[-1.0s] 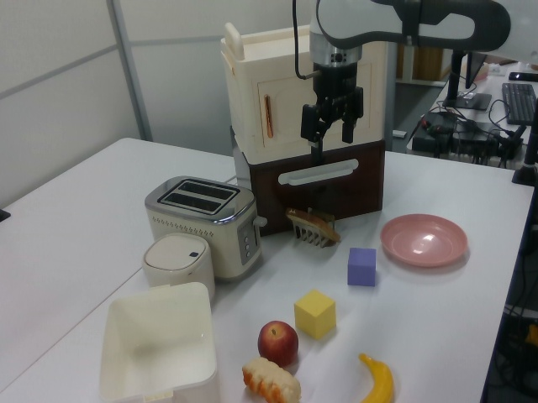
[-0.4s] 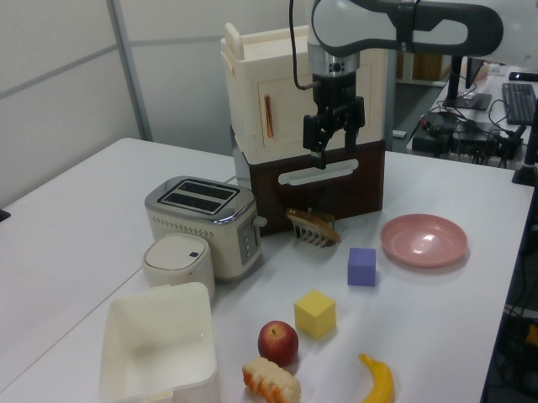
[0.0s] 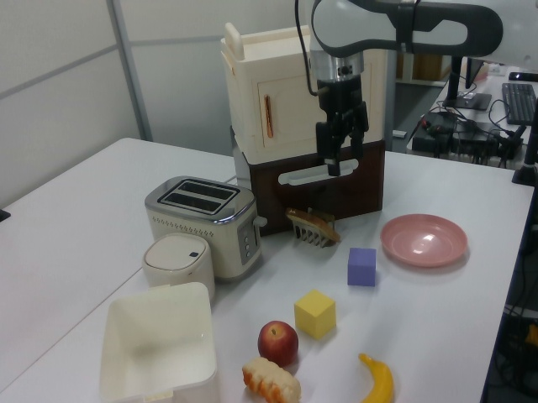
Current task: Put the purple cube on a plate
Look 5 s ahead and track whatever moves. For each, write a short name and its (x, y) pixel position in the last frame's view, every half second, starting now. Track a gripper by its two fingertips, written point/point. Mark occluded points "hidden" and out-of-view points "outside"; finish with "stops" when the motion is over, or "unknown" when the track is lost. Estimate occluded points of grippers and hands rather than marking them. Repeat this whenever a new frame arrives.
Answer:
purple cube: (361, 267) (361, 267) (361, 267) (361, 267) (361, 267) (361, 267) (361, 268) (359, 270) (365, 255) (390, 228) (412, 226)
gripper: (357, 158)/(336, 175) (359, 201)/(346, 220) (369, 219)/(359, 240) (366, 239)/(357, 261) (365, 243)/(357, 265) (365, 250)/(357, 272) (364, 253)/(357, 276) (363, 264)/(357, 287) (366, 264)/(362, 278) (405, 215)/(400, 227) (424, 199)/(417, 217)

